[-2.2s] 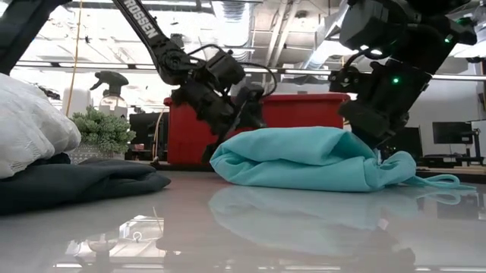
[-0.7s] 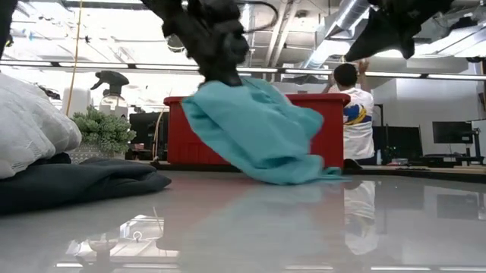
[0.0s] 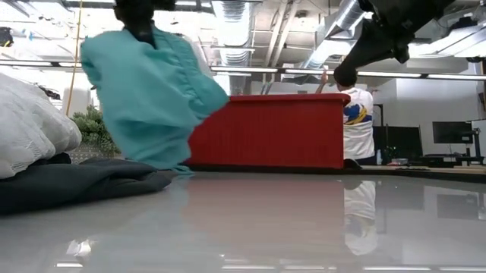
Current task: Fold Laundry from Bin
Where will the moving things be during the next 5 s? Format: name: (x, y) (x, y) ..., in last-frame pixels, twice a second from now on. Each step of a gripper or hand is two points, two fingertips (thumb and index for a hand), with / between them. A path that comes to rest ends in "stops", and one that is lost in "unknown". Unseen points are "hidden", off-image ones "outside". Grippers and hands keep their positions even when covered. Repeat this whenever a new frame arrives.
teal drawstring shorts: (150, 97) (121, 80) (135, 53) (95, 49) (181, 30) (111, 61) (42, 93) stops
white textured garment: (27, 125) (27, 125) (27, 125) (27, 125) (27, 125) (23, 126) (19, 127) (19, 130) stops
robot's left gripper: (155, 55)/(155, 55) (119, 42)/(119, 42) (121, 11)/(121, 11) outside outside outside outside outside outside outside outside
robot's right gripper: (340, 69)/(340, 69) (335, 63)/(336, 64) (326, 45)/(327, 46) (307, 17)/(307, 18) (288, 22)/(289, 23) (268, 9)/(268, 10) (265, 7)/(265, 9) outside/(264, 12) outside outside outside

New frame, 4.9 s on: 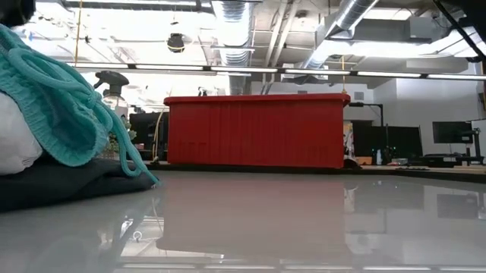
teal drawstring shorts: (40, 95) (41, 100) (43, 105) (42, 103) (39, 86) (36, 66) (30, 60) (25, 54) (22, 93) (28, 130) (38, 134)
white textured garment: (19, 131) (19, 133) (18, 135) (18, 135) (17, 132) (17, 128) (17, 119) (17, 110) (11, 127) (8, 147) (12, 147)

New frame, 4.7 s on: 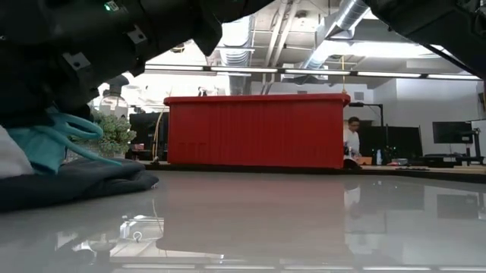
teal drawstring shorts: (32, 136) (42, 133) (43, 131) (45, 130) (53, 132) (46, 112) (37, 96) stops
white textured garment: (8, 150) (15, 144) (17, 142) (19, 141) (25, 141) stops
robot's left gripper: outside outside outside outside outside outside outside outside outside outside (242, 16)/(249, 9)
robot's right gripper: outside outside outside outside outside outside outside outside outside (316, 23)/(316, 23) (314, 46)/(314, 47)

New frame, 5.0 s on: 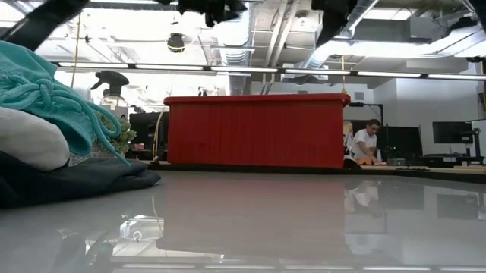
small white shirt: hidden hidden hidden hidden hidden hidden hidden hidden hidden (251, 55) (256, 8)
human hand on the left: outside outside (156, 3)/(146, 9) (178, 5)/(143, 12) (179, 7)/(151, 52) (183, 8)/(139, 89) (190, 9)/(150, 64) (190, 9)/(172, 30) outside outside outside
robot's left gripper: (242, 16)/(249, 9) (246, 80)/(257, 78) (257, 110)/(266, 108) (260, 128)/(270, 121) (254, 141)/(267, 138) (251, 153)/(264, 152) (249, 158)/(257, 158) (260, 129)/(260, 129) (256, 85)/(256, 85) (241, 5)/(241, 5) outside
robot's right gripper: (314, 46)/(314, 47) (313, 73)/(313, 73) (307, 84)/(308, 85) (307, 84)/(307, 84) (307, 83)/(307, 84) (307, 83)/(307, 83) (307, 83)/(307, 83) (306, 82)/(306, 83) (301, 81)/(301, 81) (289, 56)/(289, 56) (284, 17)/(284, 17)

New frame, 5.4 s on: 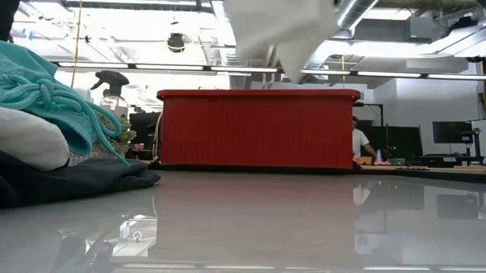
small white shirt: (283, 17) (261, 42) (240, 67) (222, 84) (213, 90) (213, 92) (210, 94) (215, 112) (234, 128) (249, 118) (264, 107)
robot's left gripper: outside (302, 27)/(303, 25) (251, 10)/(251, 9) (228, 1)/(227, 0) (217, 5)/(216, 5) (221, 5)/(219, 5) (222, 9)/(221, 9) outside (209, 32)/(203, 19) (228, 49)/(222, 32) (217, 57)/(208, 35)
robot's right gripper: (309, 10)/(309, 11) outside outside outside/(259, 9) (251, 13)/(235, 41) (232, 27)/(216, 55) (231, 28)/(224, 37) (226, 55)/(226, 56) (238, 60)/(237, 60) (252, 38)/(252, 38) (265, 50)/(265, 49)

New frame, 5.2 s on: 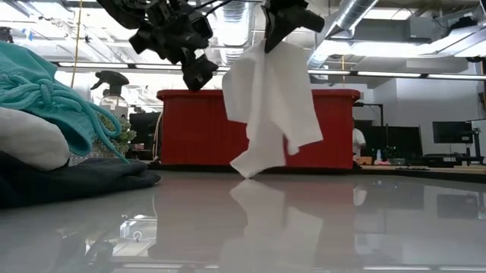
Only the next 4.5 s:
small white shirt: (270, 102) (267, 91) (264, 80) (263, 72) (265, 65) (267, 63) (268, 65) (265, 64) (259, 60) (257, 70)
robot's left gripper: (218, 66)/(210, 45) (227, 73)/(224, 59) (228, 72)/(224, 57) (237, 66)/(237, 54) (241, 52)/(239, 38) (244, 36)/(240, 20) (243, 38)/(240, 20) (245, 53)/(246, 40) (243, 58)/(245, 51) (238, 55)/(238, 55)
robot's right gripper: (265, 51)/(265, 51) (261, 34)/(261, 34) (260, 35)/(260, 35) (260, 14)/(260, 14) (264, 19)/(264, 19) (266, 23)/(266, 22) (267, 24)/(267, 24) (264, 21)/(264, 21) (258, 12)/(258, 12) (261, 21)/(261, 19)

